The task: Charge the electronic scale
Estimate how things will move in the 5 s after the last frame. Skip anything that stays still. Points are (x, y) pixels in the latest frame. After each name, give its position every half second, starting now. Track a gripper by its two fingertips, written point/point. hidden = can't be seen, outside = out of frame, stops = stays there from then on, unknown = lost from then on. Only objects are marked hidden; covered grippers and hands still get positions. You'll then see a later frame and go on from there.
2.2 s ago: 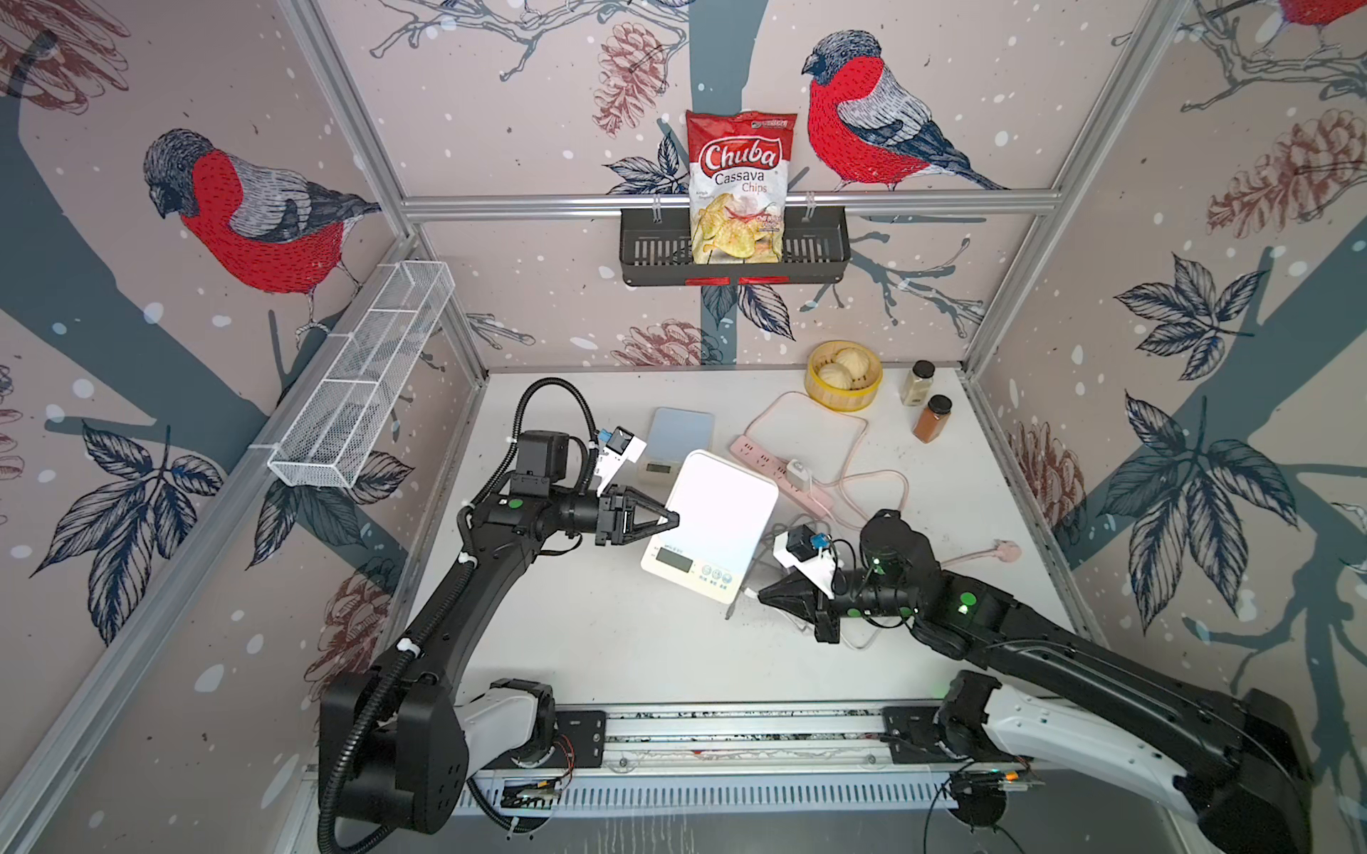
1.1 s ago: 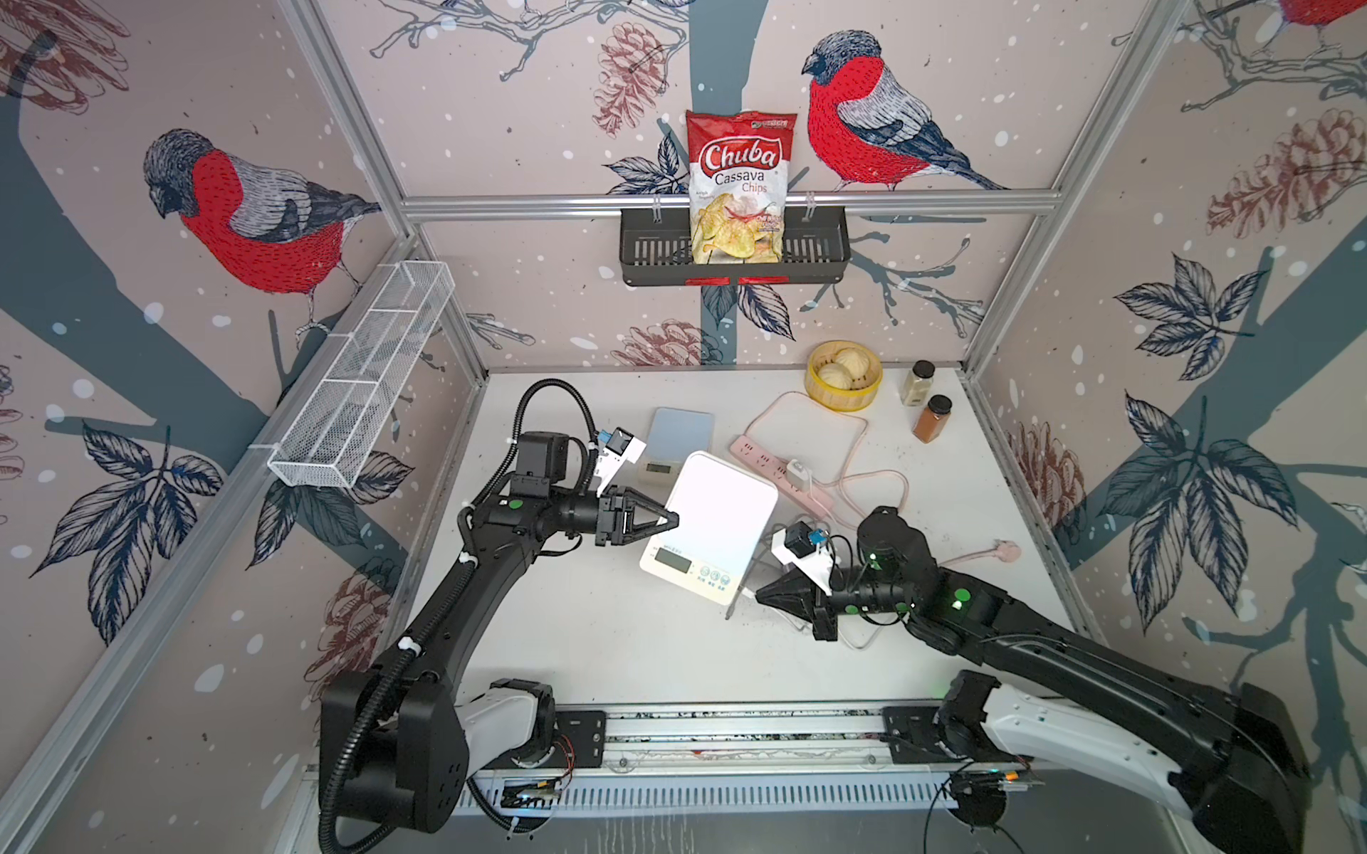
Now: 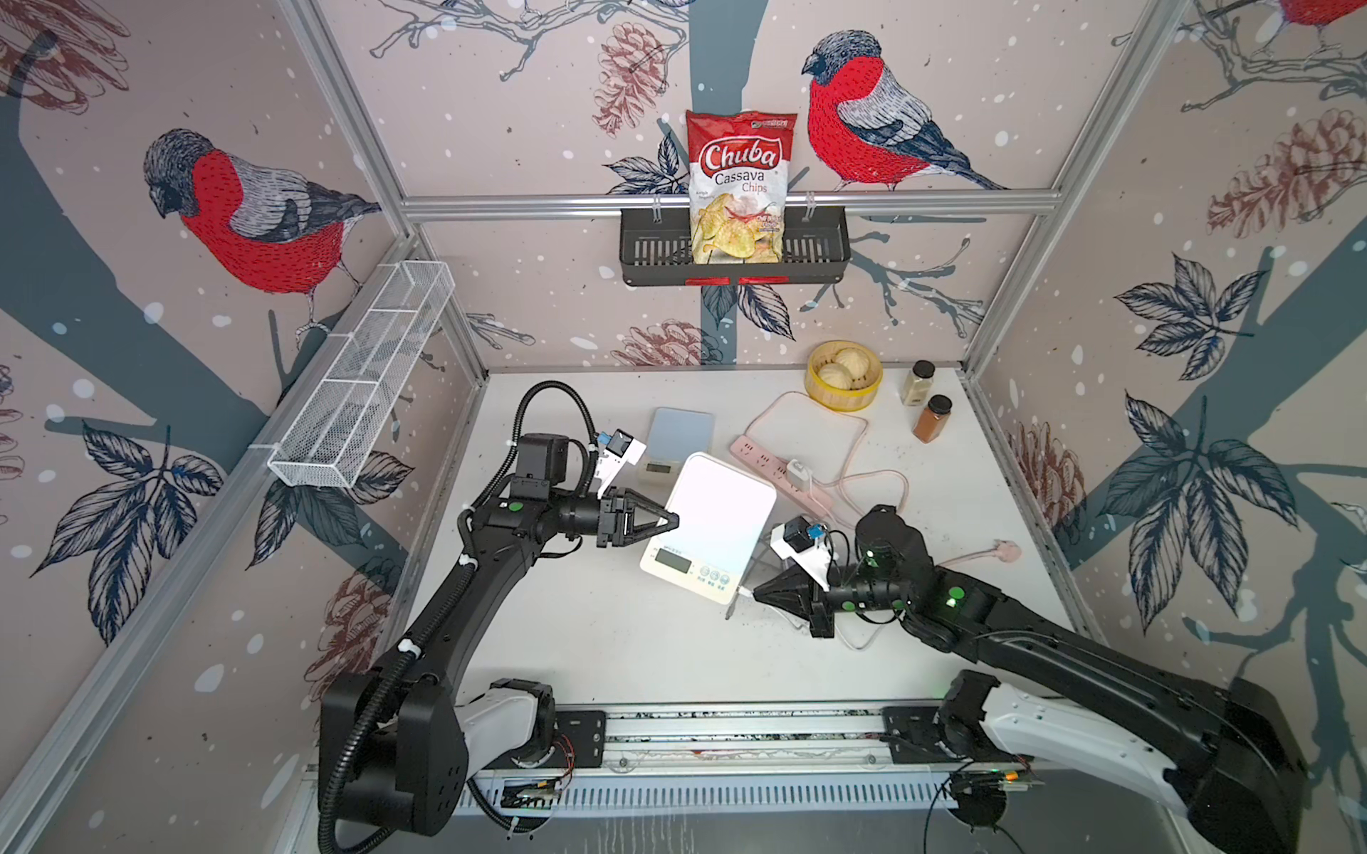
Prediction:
cream electronic scale with blue top: (709, 527) (706, 531) (703, 525) (696, 521) (694, 521) (692, 525) (690, 533) (687, 536) stops
robot's right gripper: (755, 595)/(756, 593) (752, 598)/(752, 596) (760, 586)/(771, 559) (734, 596)/(748, 569) (735, 583)/(739, 575) (735, 586)/(737, 582) (732, 595)/(734, 591) (726, 601)/(727, 597) (725, 592)/(727, 588) (721, 604)/(723, 600) (711, 605)/(714, 597)

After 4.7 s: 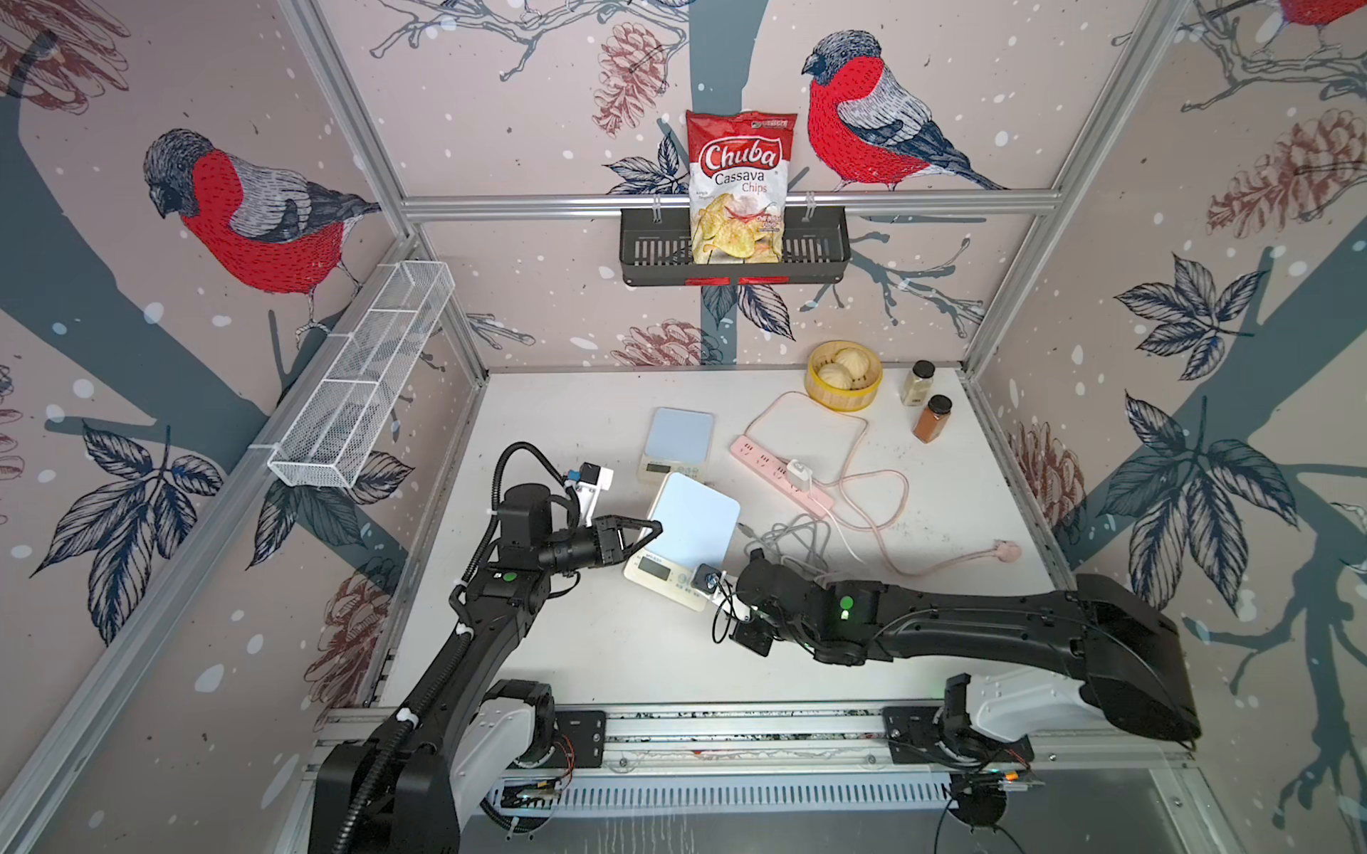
cream electronic scale with blue top: (681, 540) (681, 538) (678, 539) (669, 538) (659, 549) (640, 551) (622, 551) stops
robot's left gripper: (656, 532)/(661, 530) (655, 525)/(660, 523) (657, 536)/(663, 534) (635, 529)/(642, 527) (624, 551)/(632, 545) (603, 545)/(611, 538) (576, 556)/(594, 540) (625, 533)/(645, 528) (691, 567)/(709, 569) (667, 599)/(686, 601) (655, 557)/(676, 558)
robot's right gripper: (719, 603)/(720, 600) (709, 602)/(713, 595) (713, 605)/(717, 597) (685, 586)/(704, 555) (740, 535)/(772, 518) (727, 549)/(755, 540) (696, 563)/(722, 553) (737, 554)/(764, 549) (756, 535)/(780, 531) (756, 538)/(768, 533) (752, 524)/(754, 523)

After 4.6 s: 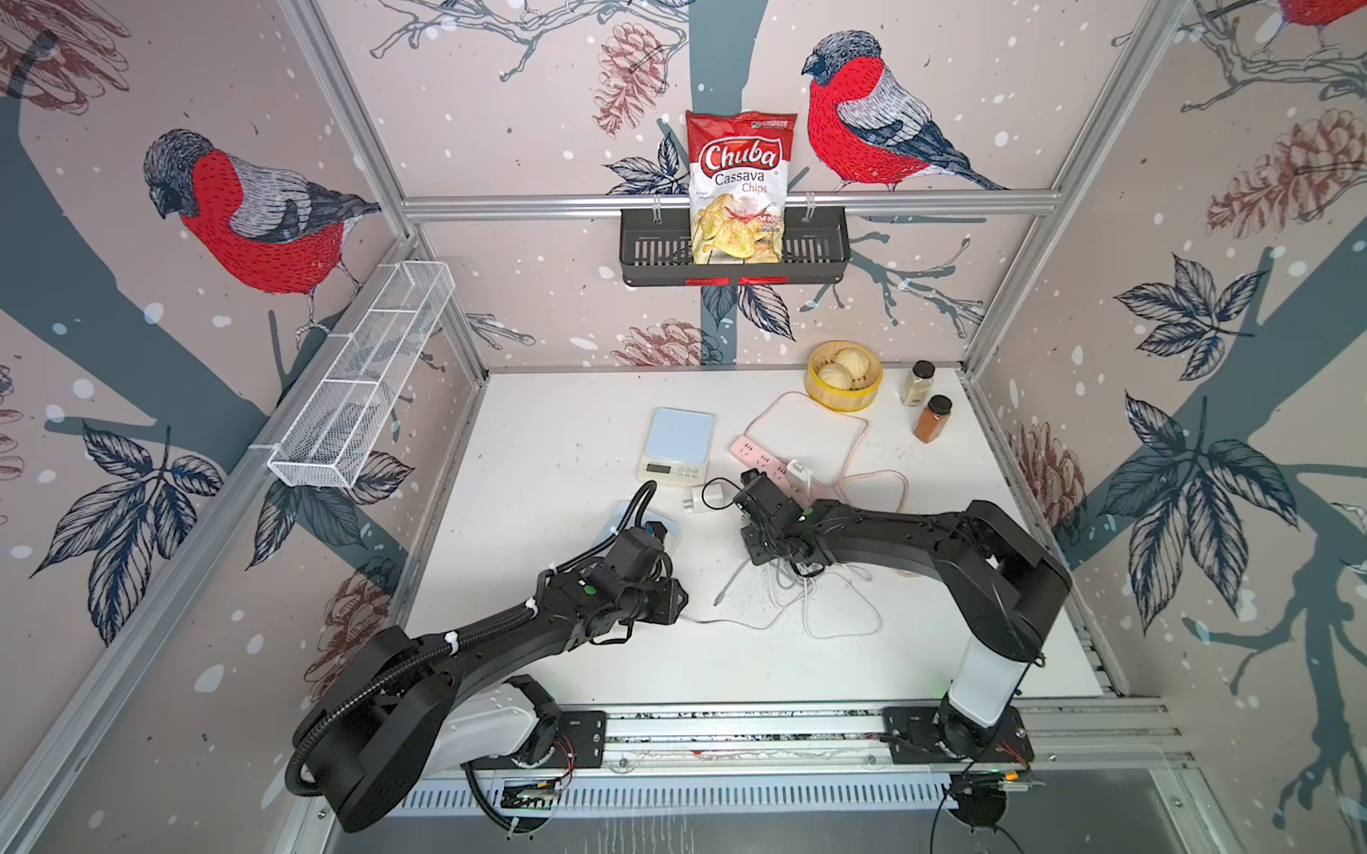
grey cable: (777, 562) (777, 563) (777, 565) (766, 564) (741, 567) (733, 589) stops
robot's left gripper: (667, 596)/(686, 599) (648, 548)/(669, 549) (657, 537)/(677, 539) (656, 537)/(675, 541) (684, 504)/(701, 524) (719, 518)/(724, 536) (726, 535)/(726, 537) (716, 507)/(716, 507) stops
robot's right gripper: (758, 536)/(766, 532) (753, 521)/(754, 520) (747, 531)/(758, 524) (748, 525)/(752, 523) (737, 518)/(740, 513) (732, 540)/(733, 534) (734, 547)/(734, 541) (761, 535)/(777, 506) (729, 518)/(747, 494) (726, 519)/(735, 504) (727, 515)/(729, 511)

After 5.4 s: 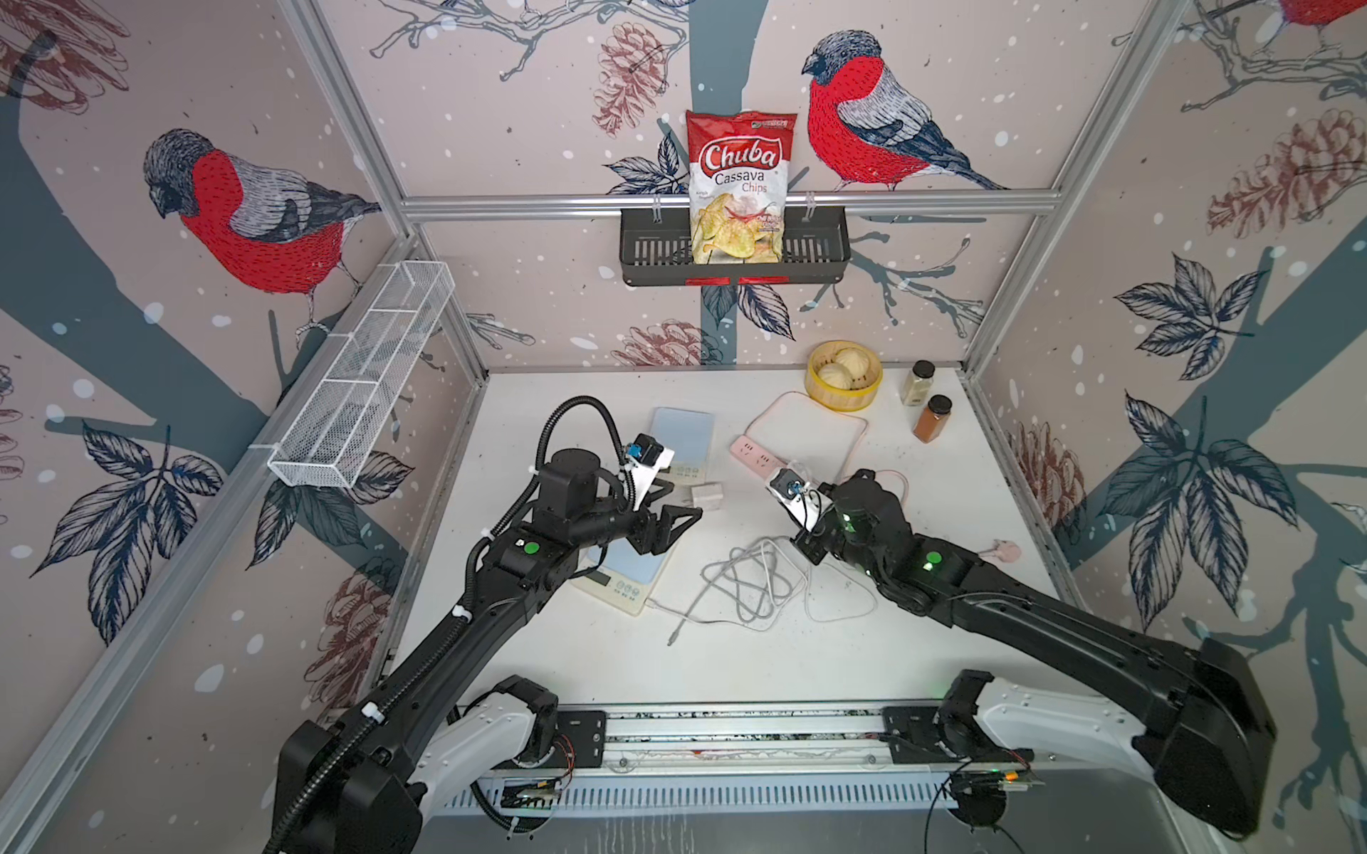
white charger adapter: (705, 495) (705, 495) (705, 495) (705, 495) (705, 495) (705, 495) (707, 497) (707, 491) (698, 520) (690, 548) (681, 576)
robot's left gripper: (674, 486)/(699, 511) (676, 487)/(690, 519) (692, 475)/(700, 500) (694, 487)/(699, 508) (696, 486)/(700, 507) (697, 491)/(699, 507) (702, 495)/(703, 506) (702, 489)/(703, 502) (679, 525)/(684, 539) (676, 560)/(680, 574) (680, 575)/(682, 592)
robot's right gripper: (782, 501)/(784, 498) (787, 520)/(789, 517) (785, 525)/(787, 522) (783, 526)/(785, 524) (782, 527)/(784, 524) (781, 528)/(784, 525) (781, 527)/(783, 524) (777, 520)/(780, 517) (756, 539)/(758, 536) (738, 553)/(739, 549) (739, 572)/(740, 568)

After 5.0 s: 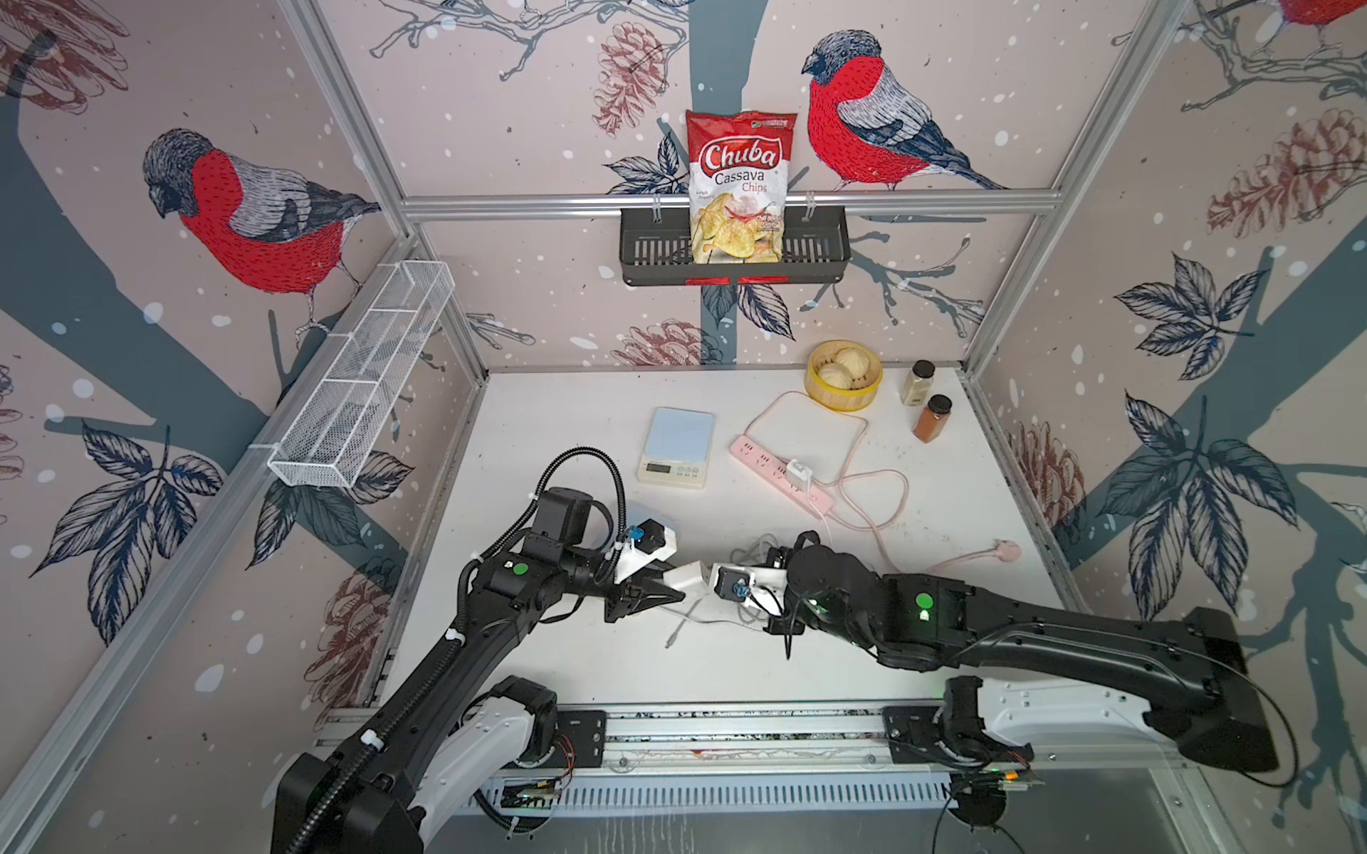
white charger adapter: (681, 576) (686, 572) (691, 567) (695, 566) (698, 564) (701, 557) (704, 552) (705, 551) (703, 553) (701, 559) (699, 563)
robot's left gripper: (680, 575)/(682, 592) (687, 567)/(686, 586) (689, 566)/(689, 582) (690, 565)/(690, 580) (692, 562)/(693, 576) (692, 556)/(696, 567) (697, 554)/(701, 563) (700, 543)/(702, 552) (698, 541)/(698, 550) stops

